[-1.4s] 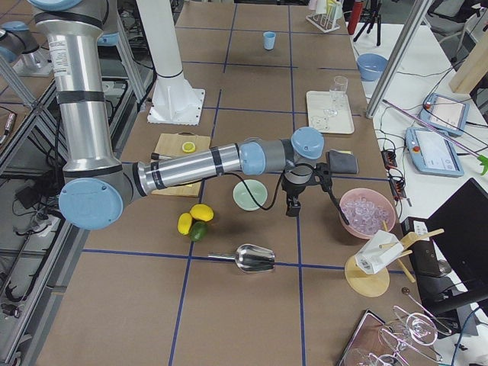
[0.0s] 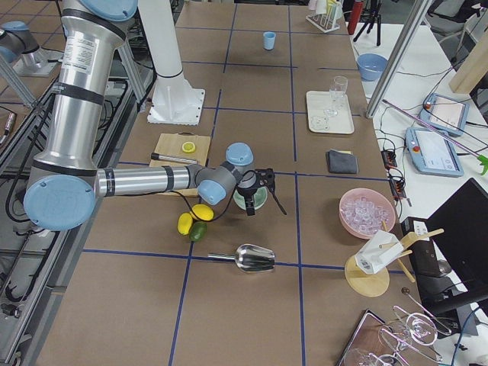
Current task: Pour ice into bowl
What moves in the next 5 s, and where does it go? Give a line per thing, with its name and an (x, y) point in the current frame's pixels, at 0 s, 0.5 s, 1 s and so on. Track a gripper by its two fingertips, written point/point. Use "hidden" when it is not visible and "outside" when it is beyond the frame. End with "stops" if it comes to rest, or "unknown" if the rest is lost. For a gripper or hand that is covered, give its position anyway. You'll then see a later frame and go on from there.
pale green bowl: (250, 195) (258, 178) (267, 161) (273, 140) (272, 107) (269, 85) (265, 91) stops
robot's left gripper: outside/(277, 5) outside/(277, 4) outside/(277, 3) outside/(278, 3) outside/(279, 4) outside/(279, 4) (282, 3)/(278, 9) (277, 10)/(271, 16) (269, 6)/(265, 11) (269, 10)/(267, 16) (264, 20)/(264, 25)
robot's right gripper: (250, 194)/(252, 213) (249, 208)/(250, 217) (253, 192)/(254, 194) (271, 146)/(271, 147) (269, 102)/(269, 102) (262, 94)/(262, 94) (259, 99)/(258, 101) (274, 83)/(266, 95) (284, 87)/(275, 101) (286, 90)/(276, 104) (287, 89)/(278, 104)

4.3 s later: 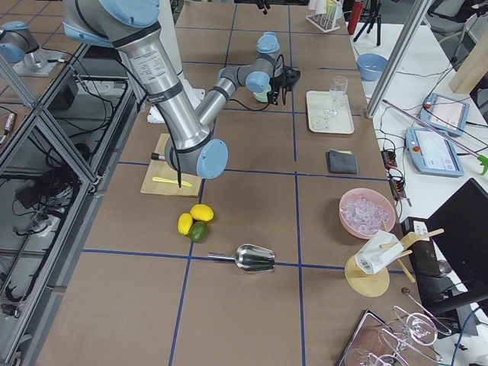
robot's left gripper: (269, 10)/(266, 15) (267, 15)/(267, 20) (262, 24)/(262, 30) (261, 34)/(261, 41) (261, 37)/(261, 45) (262, 39)/(262, 47) (265, 38)/(266, 45) (267, 38)/(268, 46) (270, 39)/(271, 47) (272, 39)/(273, 47) (280, 41)/(280, 47)

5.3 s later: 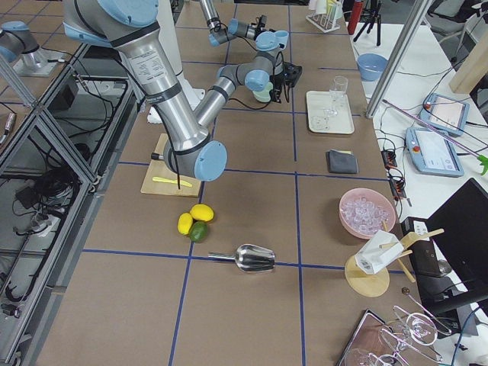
light blue cup: (281, 39) (281, 38) (276, 47) hidden hidden hidden hidden hidden hidden hidden hidden
robot's left gripper: (285, 40)/(284, 47) (288, 38)/(285, 46) (282, 48)/(279, 57) (281, 59)/(276, 70) (279, 60)/(274, 71) (277, 64)/(272, 73) (273, 70)/(268, 76) (272, 71)/(268, 75) (273, 69)/(269, 73) (275, 59)/(270, 69) (273, 48)/(269, 60)
robot's right gripper: (287, 87)/(279, 102) (287, 97)/(279, 113) (289, 108)/(282, 124) (291, 111)/(286, 127) (293, 117)/(290, 134) stops

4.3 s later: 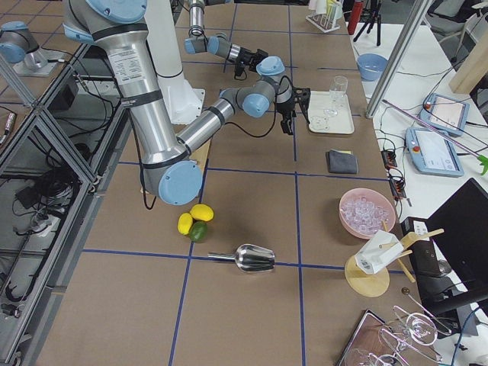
robot's left gripper: (275, 62)/(270, 70) (274, 53)/(269, 65) (272, 43)/(269, 52) (270, 37)/(269, 45) (268, 40)/(268, 47) (268, 39)/(268, 46) (268, 40)/(268, 45) (267, 40)/(268, 46) (266, 38)/(267, 45) (263, 41)/(263, 49) (257, 39)/(255, 47)

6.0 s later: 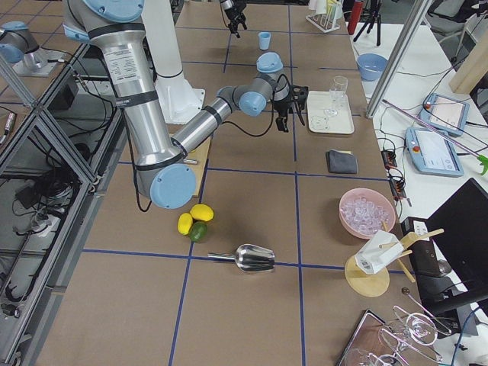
pale green bowl: hidden hidden hidden hidden (265, 91) (266, 91) (267, 90) (269, 108) (271, 138) (269, 165) (262, 182)
robot's left gripper: (246, 28)/(240, 36) (262, 13)/(253, 22) outside/(276, 7) (283, 0)/(276, 8) stops
robot's right gripper: (291, 114)/(286, 132) (293, 120)/(289, 138) (275, 105)/(270, 122) (262, 93)/(257, 107) (264, 89)/(258, 103) (265, 94)/(261, 105) (263, 100)/(263, 101) (269, 103)/(269, 103) (272, 138)/(272, 139) (263, 181)/(262, 182) (258, 195)/(257, 196)

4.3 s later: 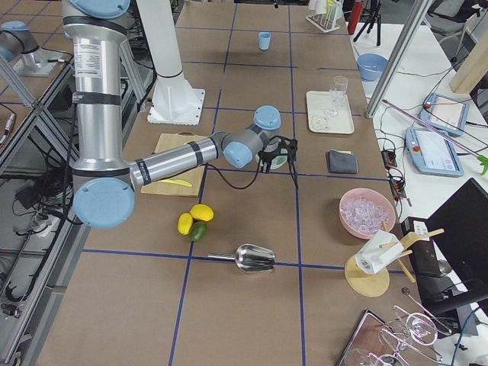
pale green bowl: (272, 156) (263, 179) (261, 183) (259, 185) (256, 185) hidden hidden hidden (255, 185) stops
robot's left gripper: (284, 2)/(276, 8) (283, 2)/(276, 8) (283, 2)/(276, 8) (283, 2)/(276, 8) (283, 1)/(276, 8) (283, 1)/(276, 8) (285, 1)/(278, 8) outside/(283, 5) outside outside outside
robot's right gripper: (268, 167)/(267, 168) (259, 193)/(258, 194) (258, 199)/(258, 200) (257, 196)/(256, 197) (255, 195)/(254, 199) (255, 187)/(251, 205) (260, 206)/(258, 230) (268, 232)/(271, 259) (274, 231)/(279, 258) (273, 226)/(279, 253) (274, 226)/(281, 252)

